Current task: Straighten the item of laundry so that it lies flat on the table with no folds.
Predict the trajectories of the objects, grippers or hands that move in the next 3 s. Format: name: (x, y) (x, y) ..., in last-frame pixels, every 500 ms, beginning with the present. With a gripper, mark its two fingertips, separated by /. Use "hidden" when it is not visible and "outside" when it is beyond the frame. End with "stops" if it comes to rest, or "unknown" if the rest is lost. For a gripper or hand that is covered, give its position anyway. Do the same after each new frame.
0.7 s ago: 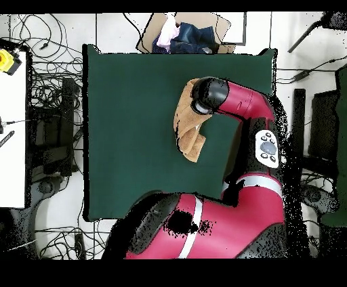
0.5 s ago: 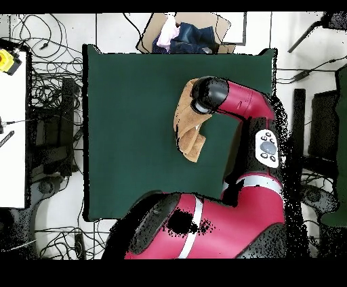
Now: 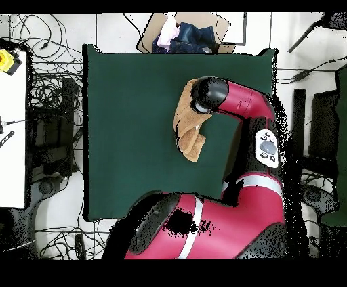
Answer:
gripper: (201, 95)/(210, 100) (200, 95)/(209, 99) (196, 95)/(205, 100) (193, 95)/(201, 100) (191, 94)/(200, 99) (192, 93)/(201, 98) (194, 90)/(203, 95)

